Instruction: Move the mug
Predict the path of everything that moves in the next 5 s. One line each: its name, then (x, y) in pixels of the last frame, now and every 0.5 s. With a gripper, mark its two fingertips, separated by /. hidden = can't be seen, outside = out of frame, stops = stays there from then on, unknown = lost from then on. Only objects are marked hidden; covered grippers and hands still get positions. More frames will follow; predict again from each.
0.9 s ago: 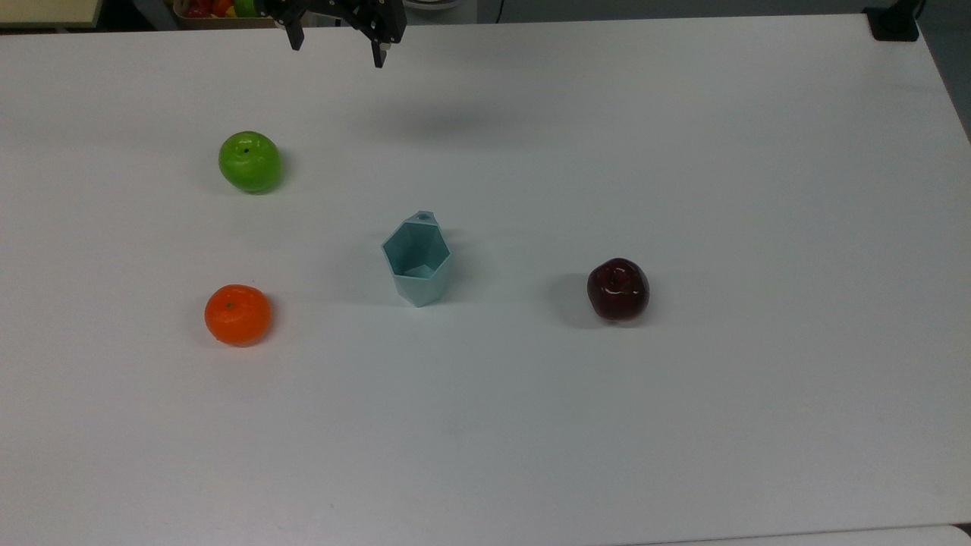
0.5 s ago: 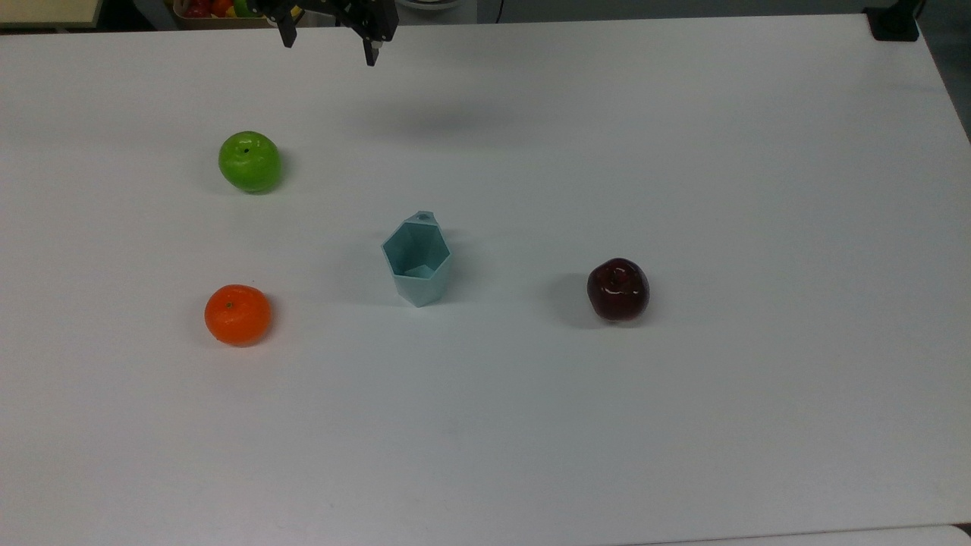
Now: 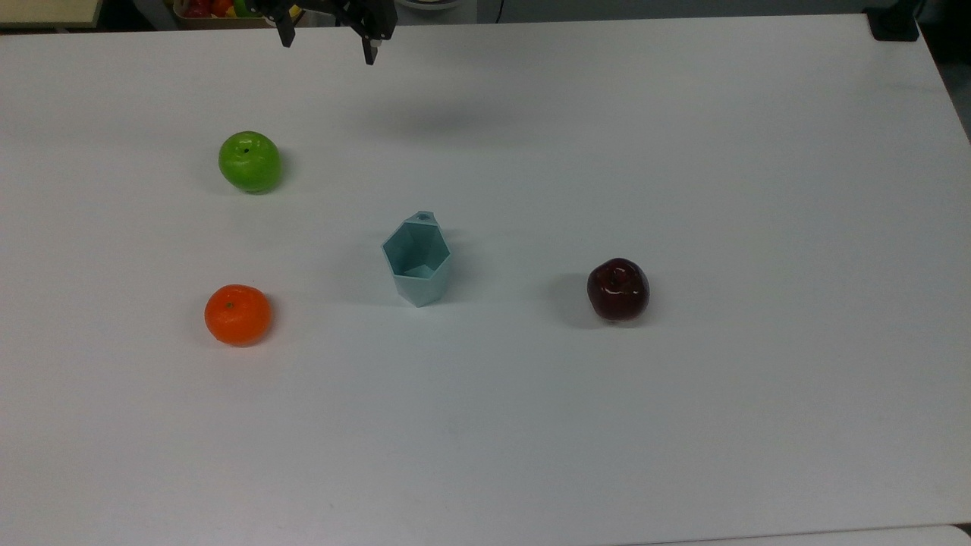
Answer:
teal hexagonal mug: (417, 259) (417, 259) (417, 259) (417, 259) (417, 259) (417, 259) (418, 260) (420, 265) (420, 267) (418, 253) (414, 196)
gripper: (294, 42)/(368, 58) (300, 60)/(376, 66) (327, 125)/(401, 127) (363, 164)/(432, 163) (388, 202)/(448, 201) (402, 218)/(452, 219) (408, 231)/(448, 232) (416, 233)/(440, 234) (419, 233)/(438, 234) (417, 221)/(437, 222) (412, 160)/(432, 162)

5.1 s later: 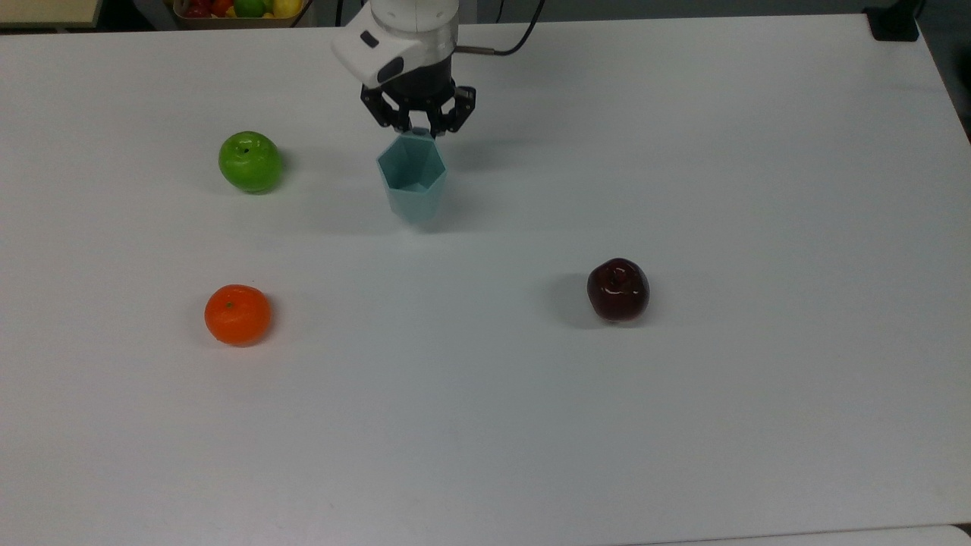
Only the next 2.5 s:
teal hexagonal mug: (413, 177) (413, 146) stops
gripper: (412, 142)/(431, 144) (412, 113)/(430, 115) (412, 110)/(430, 112) (403, 108)/(440, 112) (389, 100)/(451, 107) (333, 56)/(404, 70)

